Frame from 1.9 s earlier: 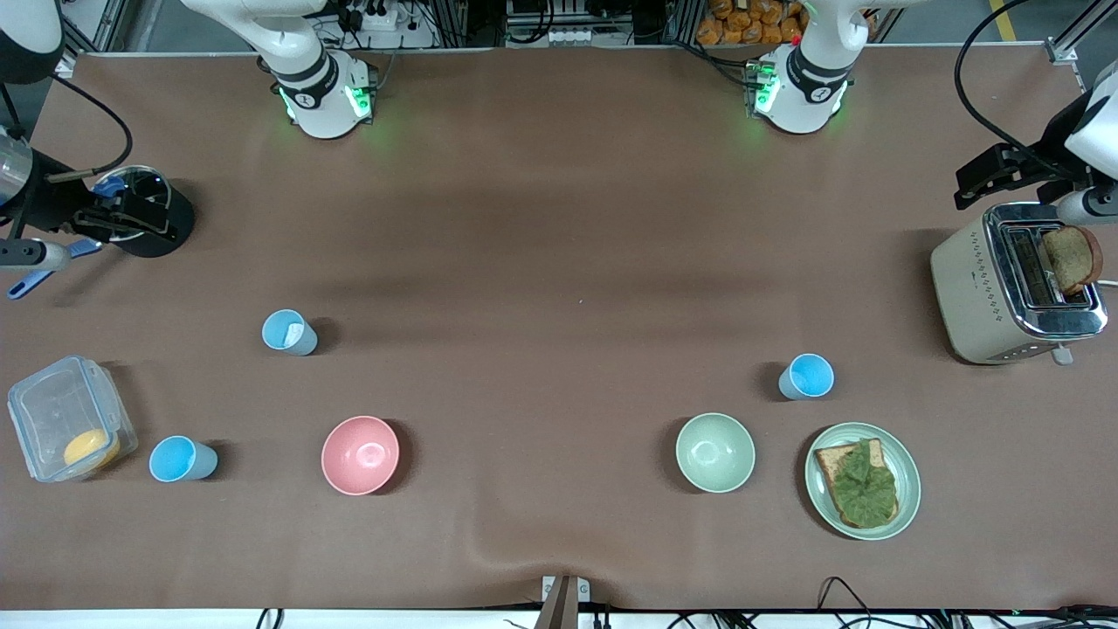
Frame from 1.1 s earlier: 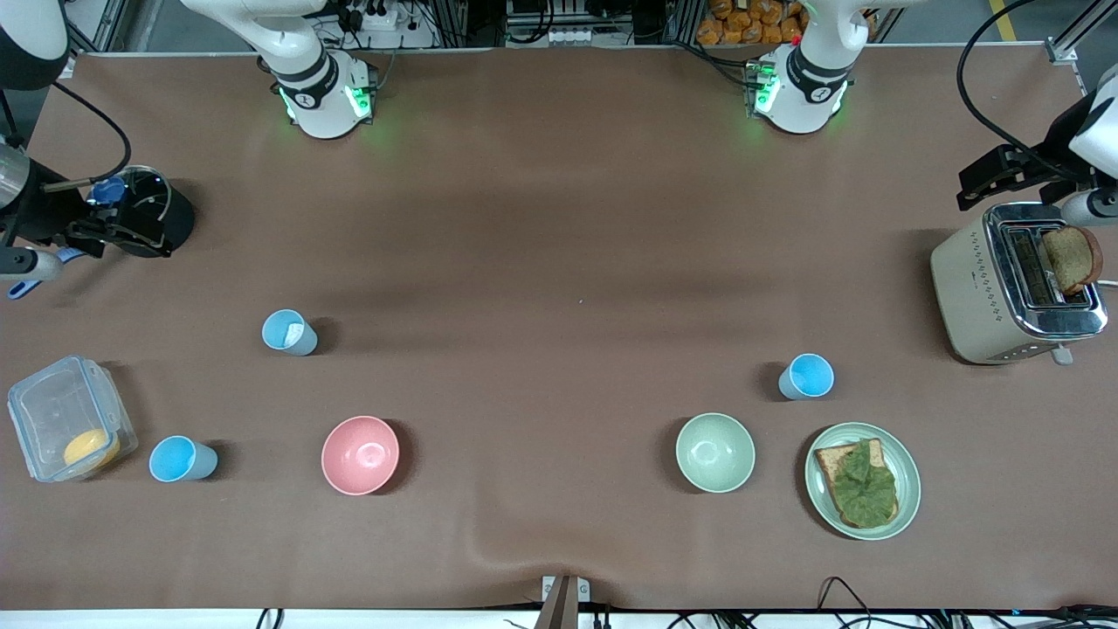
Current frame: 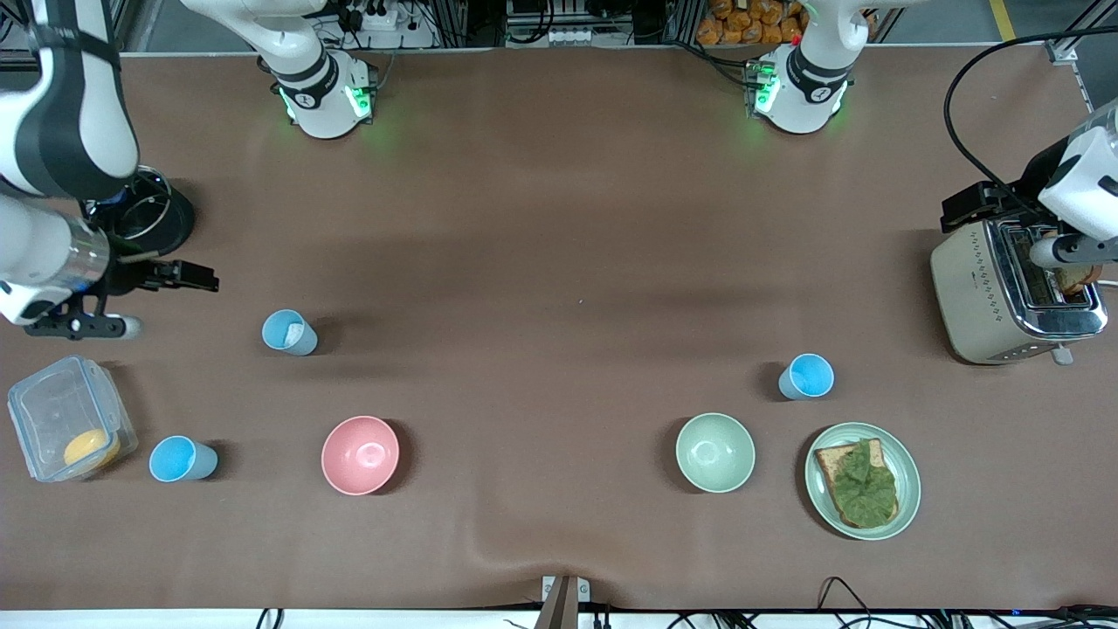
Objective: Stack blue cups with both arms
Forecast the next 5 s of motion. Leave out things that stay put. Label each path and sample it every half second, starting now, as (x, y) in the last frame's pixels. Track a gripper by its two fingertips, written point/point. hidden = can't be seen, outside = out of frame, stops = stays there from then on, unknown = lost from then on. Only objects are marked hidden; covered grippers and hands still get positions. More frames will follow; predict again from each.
pale blue cup: (288, 332) (288, 332) (288, 332) (288, 332) (290, 328) (330, 321) (440, 296) (543, 291) (561, 312) (562, 319) (562, 321)
robot's left gripper: (945, 227)/(1016, 222) (947, 231)/(1018, 225) (955, 248)/(1019, 238) (918, 279)/(975, 267) (870, 312)/(918, 298) (822, 360)/(865, 342) (799, 384)/(840, 364) (799, 382)/(842, 365) (800, 382)/(843, 365) (795, 378)/(838, 361) (803, 374)/(823, 366)
robot's right gripper: (160, 285)/(214, 286) (198, 311)/(248, 313) (238, 329)/(282, 331) (261, 328)/(286, 329) (270, 331)/(272, 331) (304, 323)/(306, 323) (423, 292)/(425, 292) (526, 290)/(528, 290) (543, 310)/(545, 310) (530, 316)/(560, 316) (466, 314)/(518, 319)

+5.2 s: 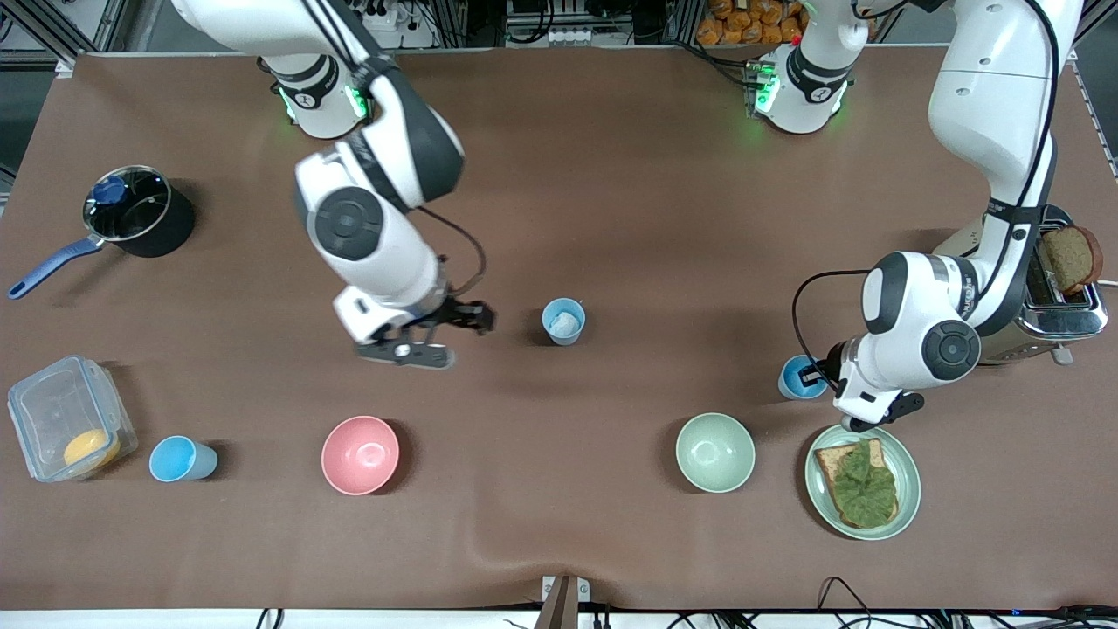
bright blue cup: (805, 376) (796, 377) (745, 346) (660, 301) (595, 274) (561, 272) (562, 291) (561, 310) stops
robot's left gripper: (808, 372)/(817, 368) (806, 373)/(808, 372) (765, 344)/(767, 343) (660, 291)/(662, 290) (600, 265)/(601, 264) (577, 268)/(579, 267) (577, 285)/(579, 284) (578, 299)/(579, 298) (560, 303)/(591, 289) (598, 321)/(642, 295) (737, 337)/(784, 307)
robot's right gripper: (425, 322)/(479, 329) (269, 335)/(331, 335) (176, 303)/(241, 301) (122, 275)/(185, 271) (102, 277)/(166, 267) (92, 271)/(157, 264) (86, 275)/(152, 269) (81, 277)/(150, 270) (88, 275)/(157, 266) (87, 267)/(156, 258) (89, 264)/(156, 256)

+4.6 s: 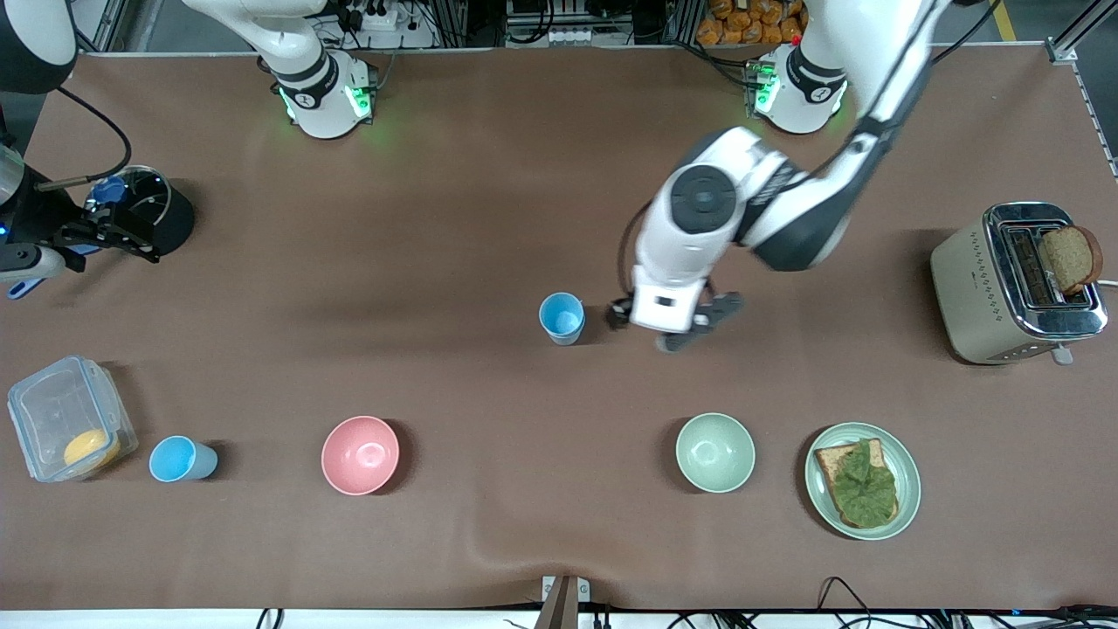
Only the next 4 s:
robot's left gripper: (624, 323)/(668, 294) (760, 338)/(807, 308) (889, 317)/(944, 297) (950, 298)/(1010, 290) (980, 281)/(1045, 282) (910, 266)/(972, 269) (927, 245)/(988, 239) (982, 220)/(1055, 217) (963, 205)/(1038, 206)

